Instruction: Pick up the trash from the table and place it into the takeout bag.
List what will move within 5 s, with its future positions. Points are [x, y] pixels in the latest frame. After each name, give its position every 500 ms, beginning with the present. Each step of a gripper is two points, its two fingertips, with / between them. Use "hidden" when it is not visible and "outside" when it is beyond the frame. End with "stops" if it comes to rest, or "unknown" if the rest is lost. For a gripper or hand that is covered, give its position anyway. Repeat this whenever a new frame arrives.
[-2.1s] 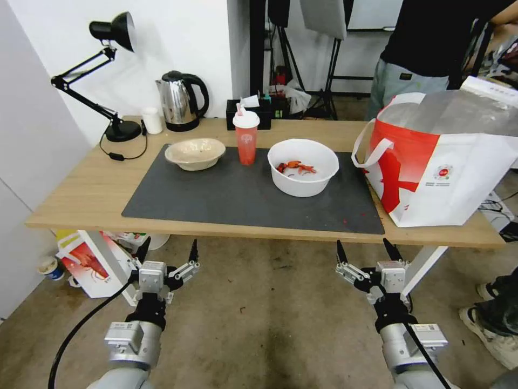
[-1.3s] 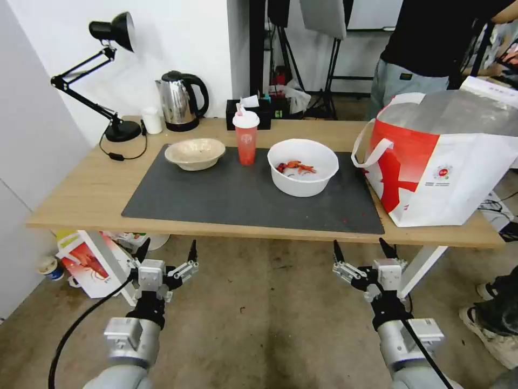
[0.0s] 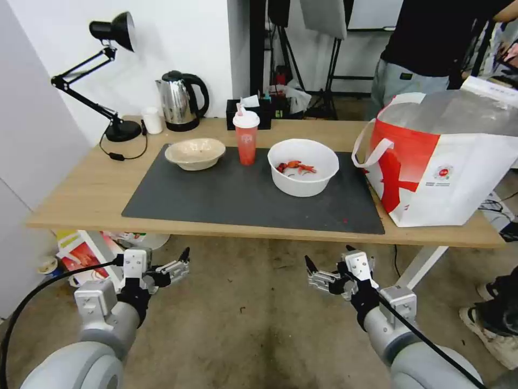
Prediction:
robot's left gripper: [146, 251]/[188, 249] [142, 236]/[184, 235] [147, 230]/[189, 228] [150, 235]/[191, 234] [151, 236]/[191, 236] [151, 235]/[191, 234] [152, 234]/[191, 233] [152, 234]/[192, 234] stops
robot's right gripper: [346, 247]/[306, 257] [351, 241]/[310, 251] [344, 214]/[302, 225] [344, 171]/[305, 186] [331, 147]/[295, 166] [317, 135]/[289, 149] [291, 141]/[265, 156] [292, 149]/[267, 166] [297, 152]/[274, 169] [298, 161]/[275, 177] [297, 166]/[274, 183]

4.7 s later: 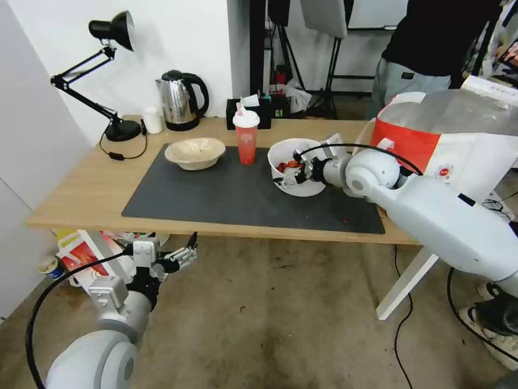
robot's right gripper: [297, 163]/[274, 180] [295, 165]/[272, 182] [295, 163]/[273, 181] [301, 165]/[278, 183] [303, 169]/[281, 187] [304, 171]/[282, 189] [303, 174]/[282, 192] [301, 174]/[282, 190] [296, 179]/[285, 188] [289, 183]/[289, 183] [289, 184]/[288, 184]

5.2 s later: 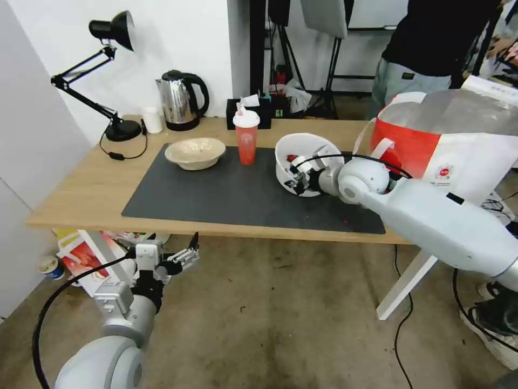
white plastic bowl with crayfish scraps: [308, 164] [309, 139] [309, 112] [312, 80] [328, 56] [367, 53] [416, 68] [442, 98] [444, 116] hidden hidden
robot's right gripper: [286, 184]/[286, 184] [281, 164]/[281, 164] [280, 121]/[279, 121] [279, 81]/[279, 81] [293, 57]/[292, 57] [324, 56]/[324, 56] [382, 68]/[382, 68] [406, 102]/[406, 102] [405, 120]/[405, 120] [408, 115]/[394, 119] [422, 108]/[389, 118]

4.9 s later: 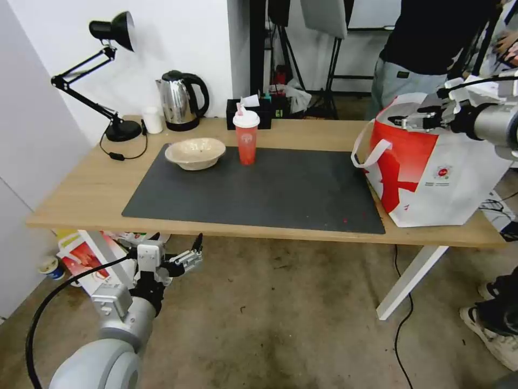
robot's left gripper: [160, 235]/[201, 235] [158, 235]/[199, 235] [155, 235]/[196, 235] [151, 237]/[193, 236] stops
robot's right gripper: [419, 110]/[390, 118] [431, 87]/[393, 98] [447, 30]/[401, 42] [398, 58]/[351, 61] [373, 123]/[328, 125] [384, 178]/[335, 178] [406, 222]/[353, 217] [397, 242]/[347, 236] [389, 251]/[341, 245] stops

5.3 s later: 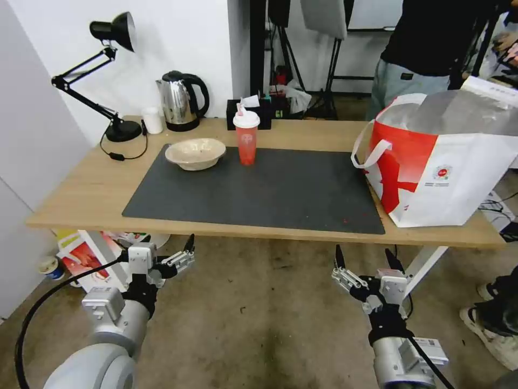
robot's right gripper: [385, 249]/[338, 245] [361, 235]/[315, 241] [336, 199]/[293, 213] [304, 155]/[271, 170] [289, 145]/[258, 157] [295, 134]/[265, 138] [282, 136]/[253, 140] [274, 133]/[245, 137] [268, 134]/[240, 139] [264, 136]/[235, 141] [265, 136]/[237, 141]

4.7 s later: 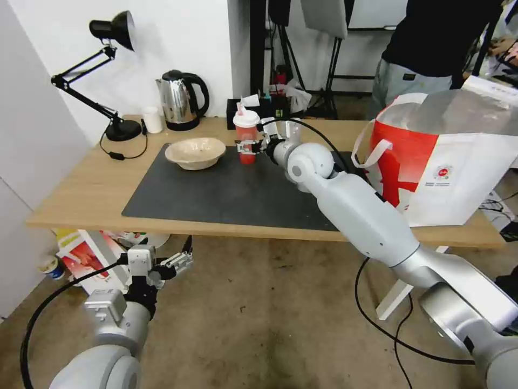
red drink cup with white lid: [247, 136] [247, 136] [247, 136] [247, 136] [247, 136] [247, 136] [247, 136] [251, 131] [262, 115] [273, 98] [343, 55]
robot's right gripper: [264, 135]/[235, 141] [266, 135]/[238, 140] [267, 128]/[240, 132] [261, 130]/[234, 134] [261, 130]/[235, 134] [257, 130]/[231, 135] [258, 131]/[235, 135] [254, 133]/[241, 136] [254, 131]/[250, 132] [272, 95]/[270, 95] [343, 43]/[340, 43]

